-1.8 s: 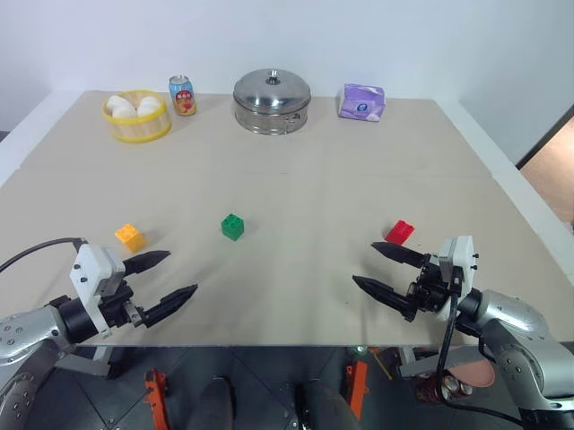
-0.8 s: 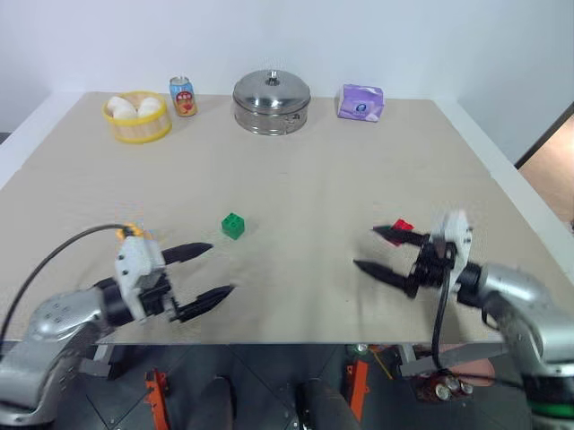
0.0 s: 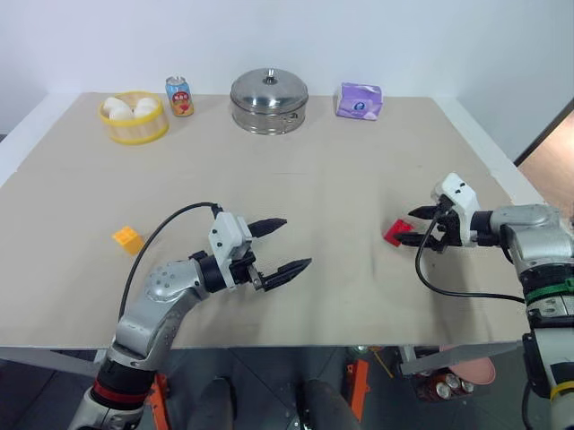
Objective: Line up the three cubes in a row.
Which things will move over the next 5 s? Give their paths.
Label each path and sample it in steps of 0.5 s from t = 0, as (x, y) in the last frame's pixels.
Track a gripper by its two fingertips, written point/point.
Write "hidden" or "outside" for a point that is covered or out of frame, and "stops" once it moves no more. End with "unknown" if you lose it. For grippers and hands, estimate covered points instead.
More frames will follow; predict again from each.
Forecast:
red cube: (399, 233) (398, 232) (370, 219) (344, 263) (338, 272) stops
green cube: hidden hidden (231, 227) (231, 227) (231, 227) (231, 227) (231, 227) (231, 227) (240, 241) (265, 263) (289, 277)
left gripper: (288, 220)/(312, 260) (292, 212)/(319, 251) (265, 218)/(288, 256) (237, 246)/(253, 289) (236, 254)/(249, 299) (230, 238)/(251, 274) (210, 209)/(243, 225) (218, 212)/(246, 224) (235, 228)/(256, 241) (266, 251)/(279, 269) (295, 265)/(302, 289)
right gripper: (407, 213)/(393, 236) (400, 223)/(387, 237) (370, 207)/(361, 228) (339, 251)/(338, 275) (330, 260)/(336, 293) (325, 243)/(332, 283) (319, 212)/(318, 252) (315, 207)/(311, 246) (318, 214)/(316, 254) (328, 229)/(329, 271) (338, 239)/(341, 283)

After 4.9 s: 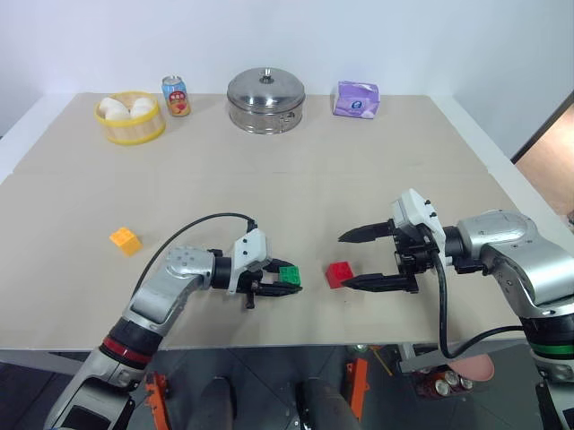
yellow cube: (128, 240) (128, 240) (128, 240) (125, 240) (123, 240) hidden hidden hidden hidden (200, 237) (239, 276)
left gripper: (294, 265)/(302, 288) (296, 265)/(303, 291) (280, 261)/(289, 290) (193, 242)/(220, 254) (107, 223)/(152, 218) (98, 233)/(143, 222) (104, 233)/(141, 223) (114, 239)/(136, 235) (144, 227)/(165, 225) (193, 236)/(209, 243) (238, 268)/(243, 288)
right gripper: (338, 239)/(341, 283) (339, 239)/(341, 283) (333, 234)/(335, 278) (301, 212)/(301, 256) (268, 191)/(266, 234) (268, 196)/(269, 239) (272, 193)/(273, 236) (273, 192)/(274, 234) (285, 191)/(287, 234) (307, 194)/(310, 239) (330, 198)/(331, 246)

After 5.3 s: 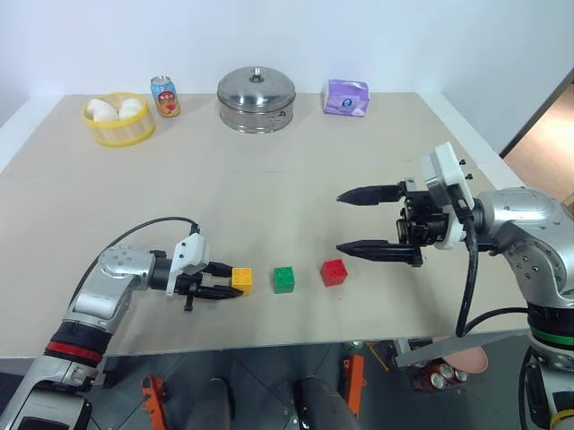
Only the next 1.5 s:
yellow cube: (241, 281) (232, 280) (227, 281) (226, 281)
left gripper: (240, 273)/(244, 293) (230, 272)/(235, 292) (227, 271)/(230, 296) (228, 268)/(228, 310)

